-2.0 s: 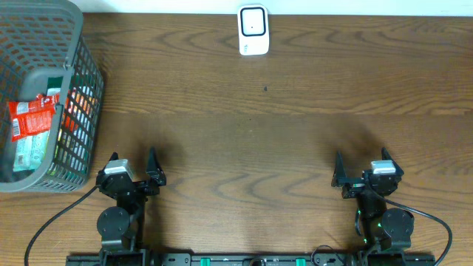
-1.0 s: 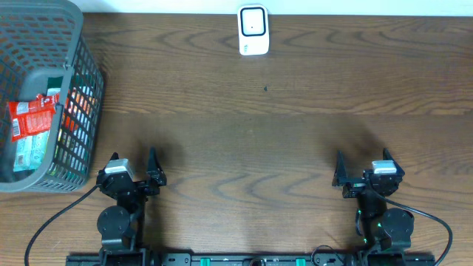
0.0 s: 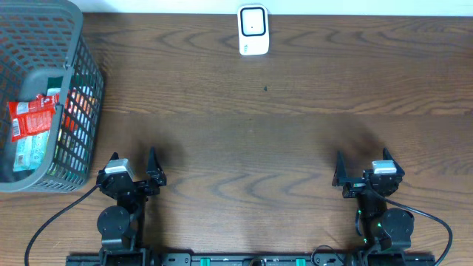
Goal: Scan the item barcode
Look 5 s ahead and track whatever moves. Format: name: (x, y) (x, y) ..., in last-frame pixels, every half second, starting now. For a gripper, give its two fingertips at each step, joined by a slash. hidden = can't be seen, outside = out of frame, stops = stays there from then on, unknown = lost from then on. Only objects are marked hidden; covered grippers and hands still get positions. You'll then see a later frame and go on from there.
robot's left gripper: (118, 154)/(151, 149) (118, 154)/(151, 149) (118, 154)/(151, 149) (118, 154)/(151, 149) (118, 154)/(151, 149) (120, 154)/(154, 149) (117, 150)/(159, 150) (122, 102)/(165, 102) (83, 49)/(134, 47) outside/(31, 64) outside/(35, 79)

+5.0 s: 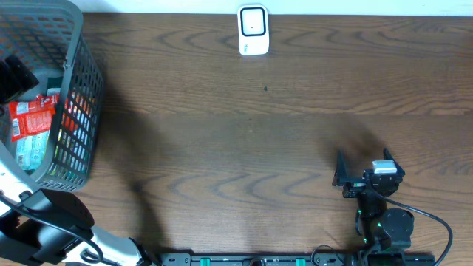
robot's left gripper: outside/(35, 79) (0, 114)/(36, 89) (9, 120)/(44, 96) (18, 126)/(51, 102) (19, 134)/(53, 111) (36, 152)/(68, 129) (45, 159)/(71, 141) (45, 160)/(65, 141) (49, 163)/(68, 146) (52, 164)/(69, 148) (35, 138)/(48, 126)

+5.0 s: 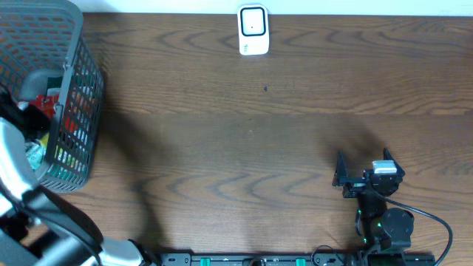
green juice carton: (56, 148) (57, 151) (45, 143) (24, 127) (3, 111) (130, 97) (215, 108) (246, 130) stops
robot's left gripper: (35, 138)/(48, 126) (19, 141)/(49, 114) (56, 159)/(73, 144) (47, 141)/(55, 133) outside (91, 65)/(104, 60) (230, 114)/(241, 115) (236, 125)/(263, 127) (179, 90)/(213, 84) (148, 104)/(182, 93) (148, 104)/(182, 93)
robot's right gripper: (341, 152)/(381, 150) (341, 152)/(381, 150) (341, 152)/(381, 150) (341, 152)/(381, 150) (341, 152)/(381, 150) (341, 152)/(381, 150) (341, 152)/(382, 150) (341, 152)/(382, 150) (341, 152)/(382, 150) (330, 152)/(370, 142) (345, 134)/(387, 129)

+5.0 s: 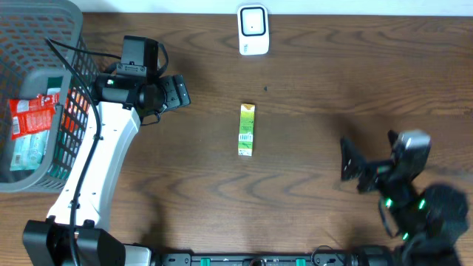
green juice carton: (246, 130) (246, 130) (248, 128) (253, 124) (273, 121) (336, 120) stops
robot's right gripper: (345, 134)/(387, 129) (313, 102)/(335, 107) (240, 126)/(266, 127) (242, 131)/(253, 131) (265, 126)/(270, 126) (331, 121)/(340, 122) (329, 121)/(357, 123) (343, 116)/(343, 116) (338, 123)/(338, 123) (338, 124)/(338, 124) (323, 113)/(326, 113)

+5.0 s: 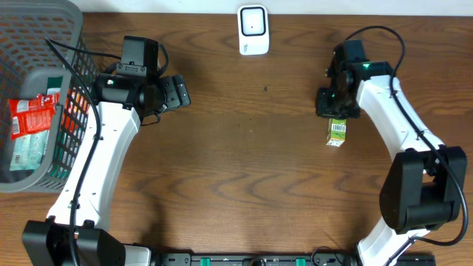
robot's left gripper: (148, 104)/(182, 93) (148, 104)/(182, 93) (148, 104)/(182, 93) (148, 104)/(182, 93) (148, 104)/(182, 93) (149, 97)/(182, 86) (59, 27)/(81, 7) outside/(14, 84) (36, 131)/(50, 101) (43, 138)/(52, 110) (47, 139)/(55, 113)
robot's right gripper: (323, 113)/(326, 113) (325, 131)/(329, 131) (315, 112)/(325, 113) (323, 79)/(356, 84) (375, 82)/(409, 94) stops

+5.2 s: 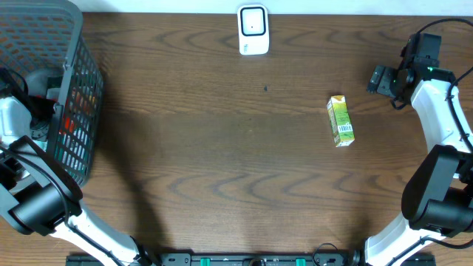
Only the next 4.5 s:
red snack packet: (41, 120) (48, 128) (55, 137) (55, 137) (55, 137) (52, 128) (101, 110) (193, 127) (238, 170) (239, 171)
robot's left gripper: (50, 132)/(54, 117) outside (1, 123)/(7, 96) (51, 147)/(58, 124) (57, 146)/(63, 129) (53, 133)/(54, 132) outside (187, 111)/(188, 110) (236, 130)/(244, 130) (240, 152)/(241, 152)

